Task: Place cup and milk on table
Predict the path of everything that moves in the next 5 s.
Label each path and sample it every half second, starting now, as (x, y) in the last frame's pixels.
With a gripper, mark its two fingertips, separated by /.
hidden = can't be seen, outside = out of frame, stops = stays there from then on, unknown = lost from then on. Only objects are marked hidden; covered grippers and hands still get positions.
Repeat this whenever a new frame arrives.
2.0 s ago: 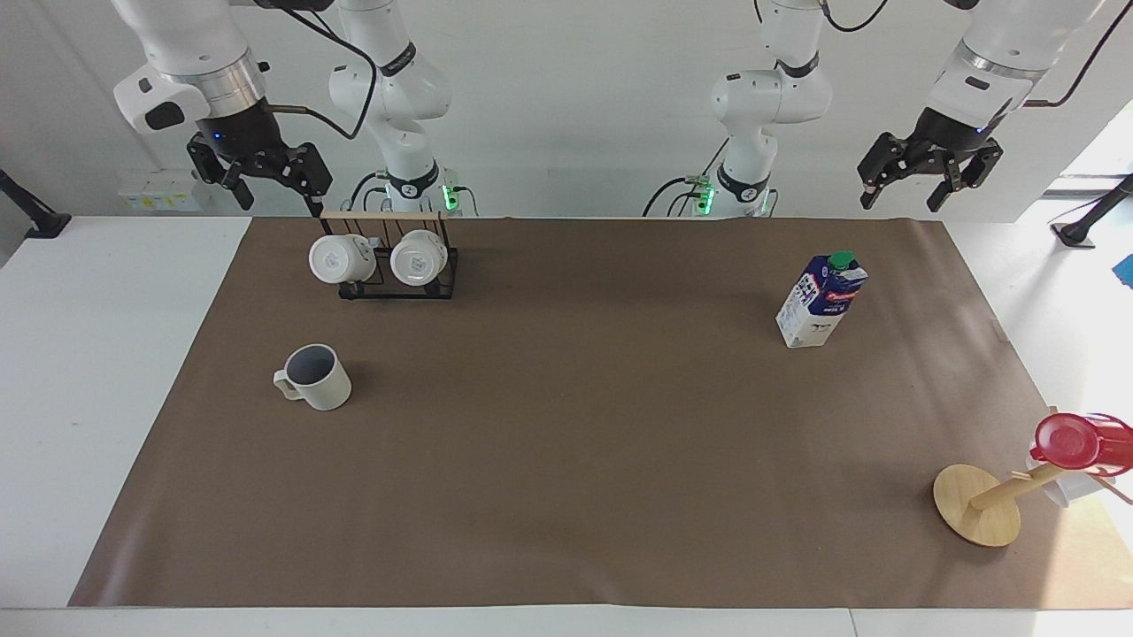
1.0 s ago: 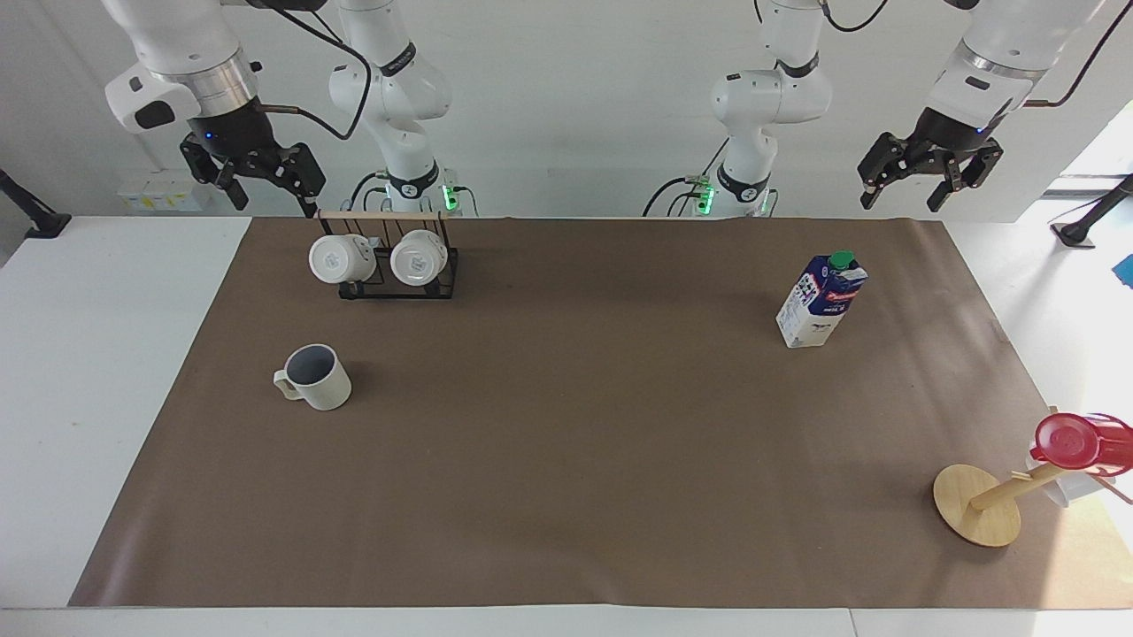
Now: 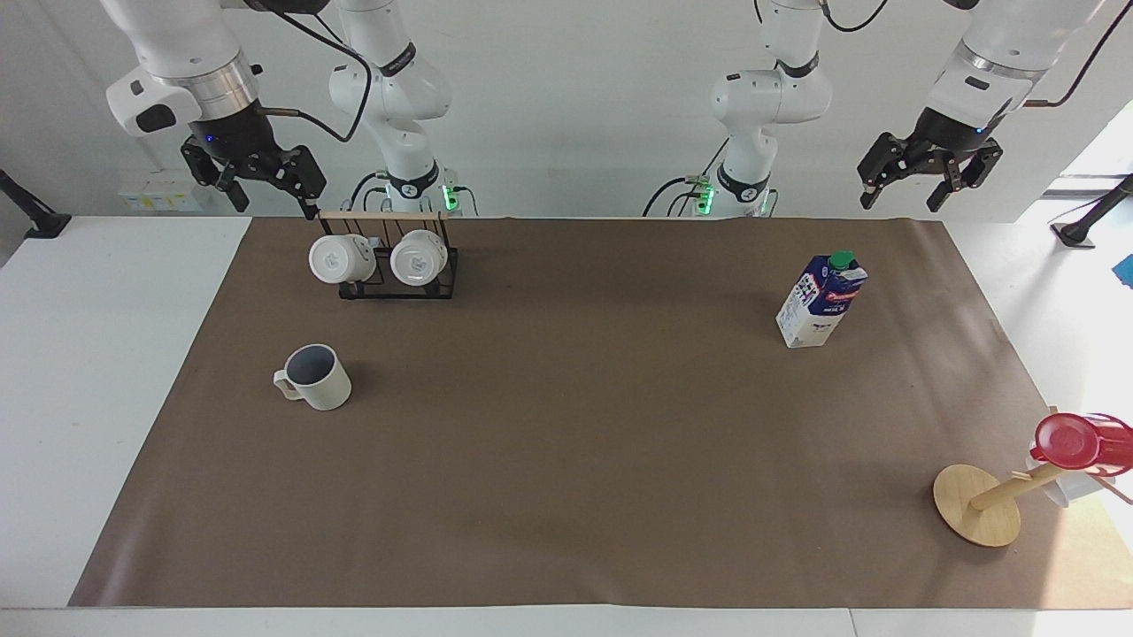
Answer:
left gripper: (241, 211)/(312, 219) (239, 212)/(310, 221) (235, 211)/(305, 221) (232, 214)/(301, 224) (238, 238)/(306, 246) (266, 293)/(330, 299) (287, 330)/(346, 334) (298, 352)/(355, 355) (310, 366)/(362, 369) (319, 373)/(357, 376) (328, 373)/(344, 378)

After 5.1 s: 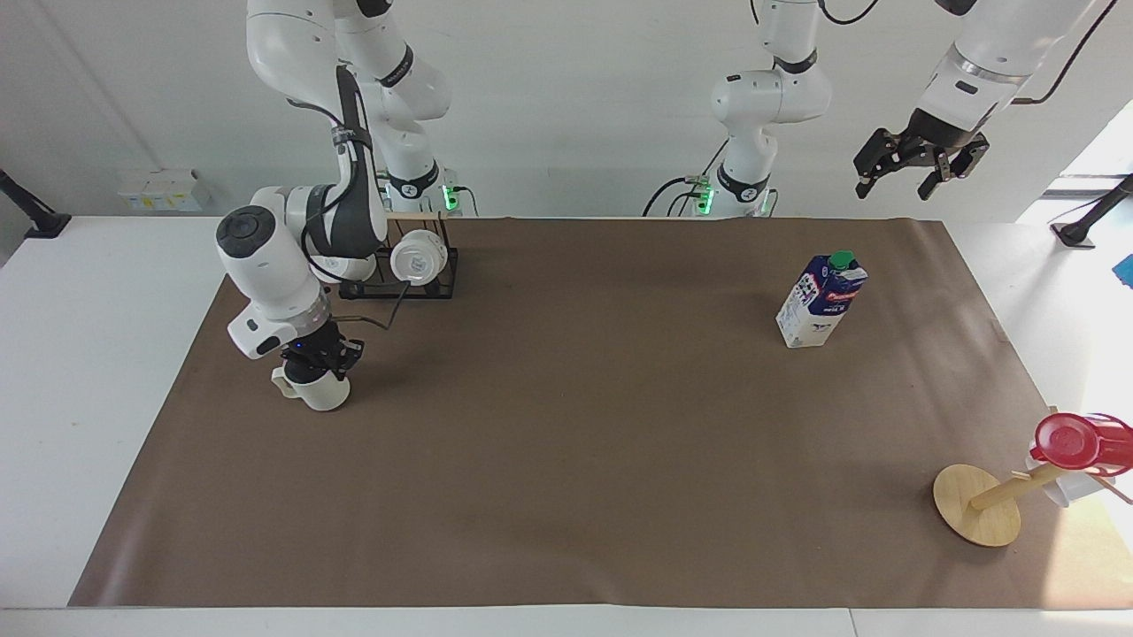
white mug with dark interior: (313, 377) (322, 366) (416, 351) (487, 329) (533, 320) (561, 315) (584, 313) stops
left gripper: (329, 373)/(342, 379) (340, 361)/(352, 366) (434, 344)/(447, 348) (505, 322)/(517, 325) (551, 313)/(563, 316) (579, 308)/(591, 312) (602, 308)/(613, 313) (601, 308)/(612, 314) (591, 310)/(608, 316) (568, 309)/(603, 316) (518, 302)/(575, 307)
right gripper: (860, 196)/(922, 200) (846, 220)/(906, 222) (832, 246)/(888, 248) (821, 255)/(876, 257) (812, 262)/(865, 266) (811, 269)/(862, 271) (811, 271)/(860, 273) (816, 273)/(853, 274) (817, 272)/(853, 274) (818, 269)/(852, 271) (818, 264)/(848, 266)

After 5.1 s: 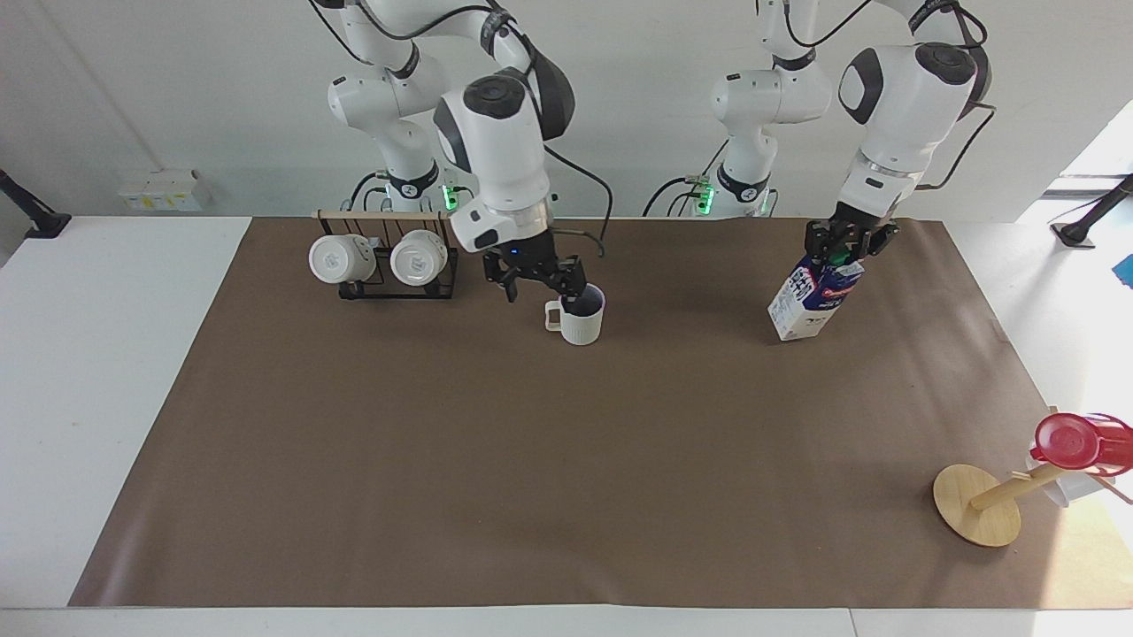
blue and white milk carton: (814, 294) (748, 288) (693, 280) (675, 294) (665, 300) stops
left gripper: (512, 301)/(572, 306) (360, 283)/(426, 288) (300, 252)/(366, 259) (281, 218)/(351, 227) (275, 212)/(346, 222) stops
right gripper: (818, 264)/(848, 265) (748, 251)/(780, 253) (693, 243)/(727, 245) (672, 260)/(705, 262) (658, 267)/(691, 269) (653, 268)/(690, 270) (645, 269)/(696, 272) (657, 259)/(718, 259) (724, 244)/(785, 239) (795, 224)/(859, 220) (821, 211)/(886, 208)

